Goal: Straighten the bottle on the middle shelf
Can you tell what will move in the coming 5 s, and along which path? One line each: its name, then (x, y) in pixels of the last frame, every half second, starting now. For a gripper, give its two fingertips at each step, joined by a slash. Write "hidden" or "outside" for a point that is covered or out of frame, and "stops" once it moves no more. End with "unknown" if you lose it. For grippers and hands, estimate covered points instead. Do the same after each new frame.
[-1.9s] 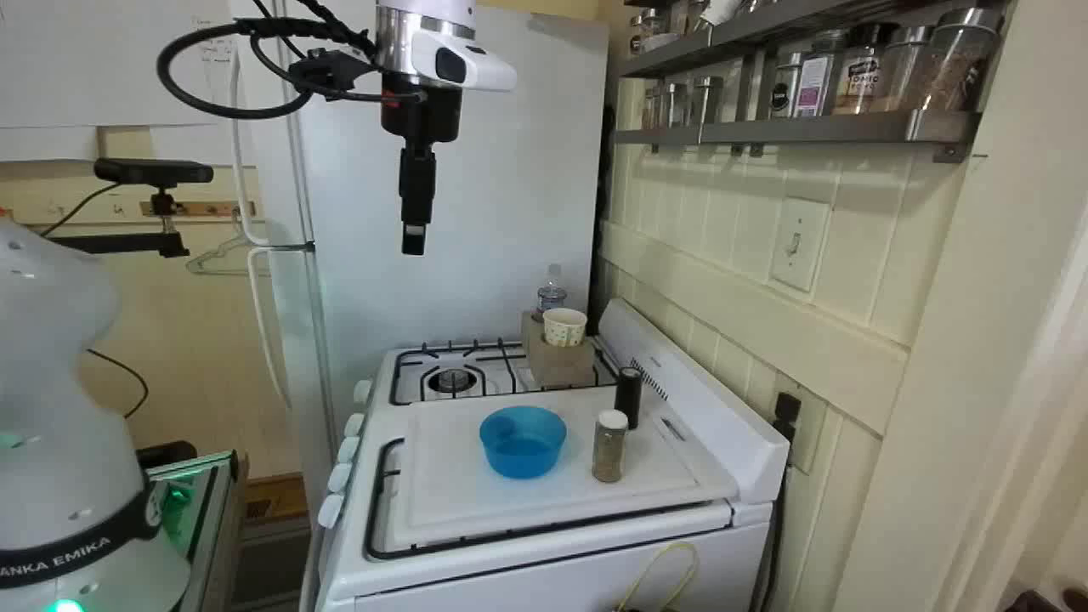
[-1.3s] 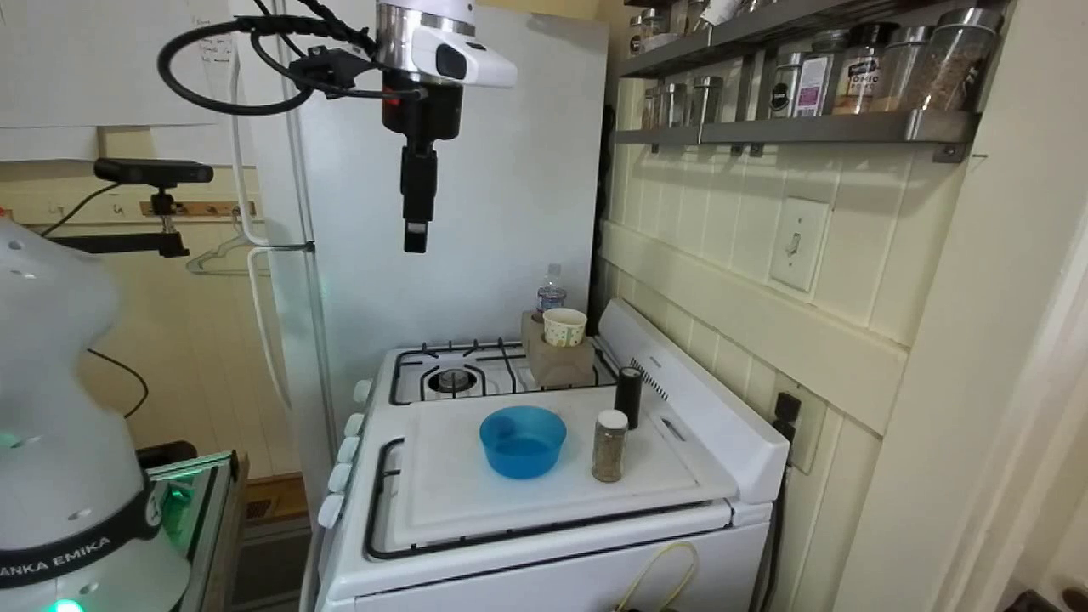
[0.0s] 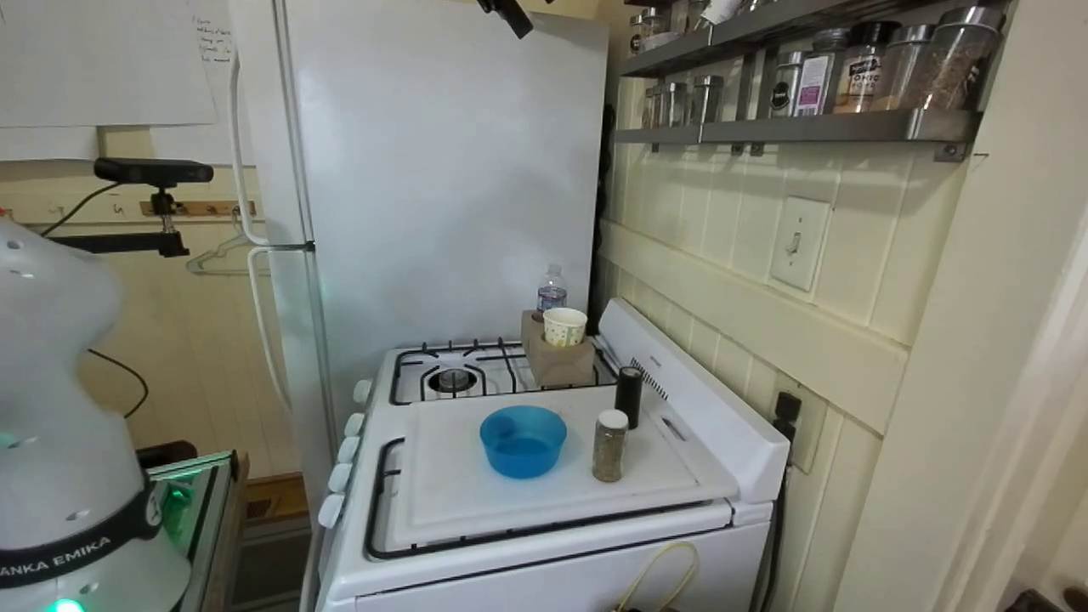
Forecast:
gripper: outside/(530, 34) (561, 0)/(533, 36) outside outside outside outside outside outside outside outside outside

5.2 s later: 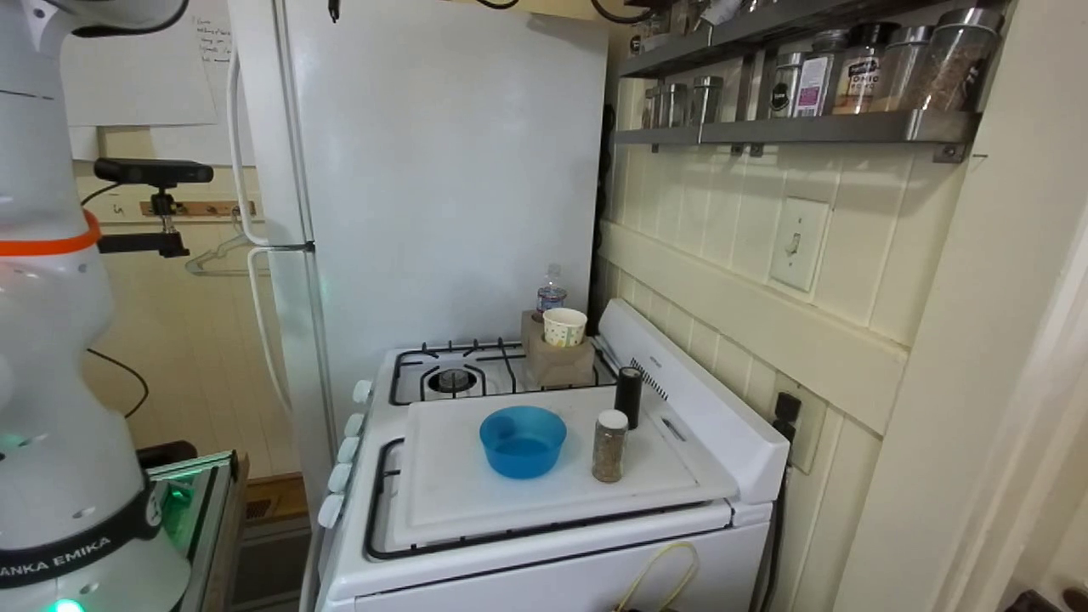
gripper: outside (725, 1)/outside (728, 4)/outside (733, 7)/outside (733, 15)/(709, 6) (732, 20)/(715, 14) (733, 16)/(717, 11) (735, 12)/(717, 10) (737, 13)/(717, 13) stops

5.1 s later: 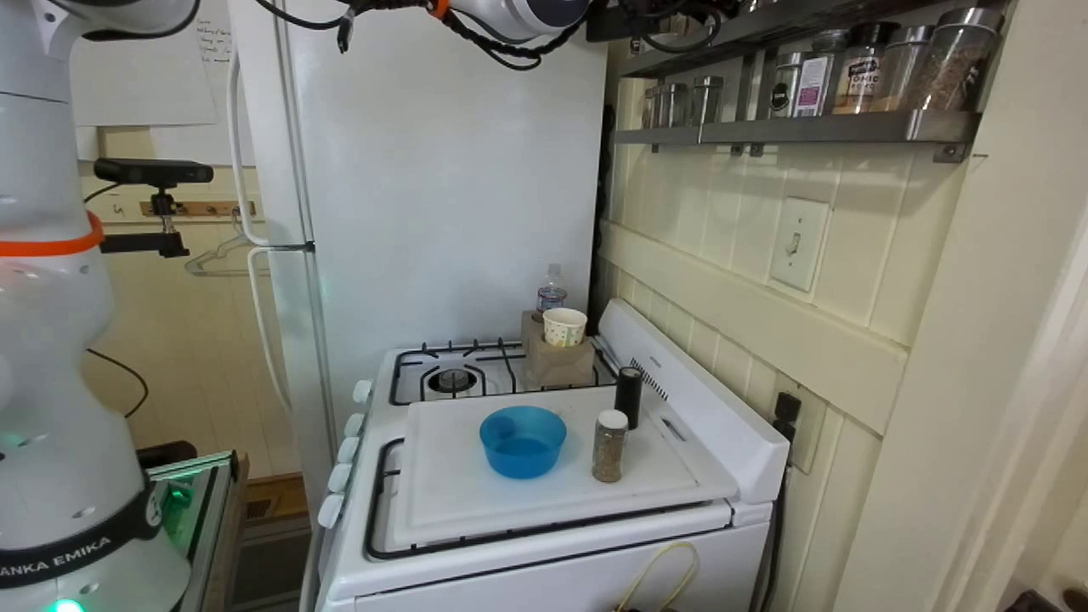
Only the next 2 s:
gripper: (738, 13)/(710, 19) outside/(694, 10) outside/(684, 8) outside outside

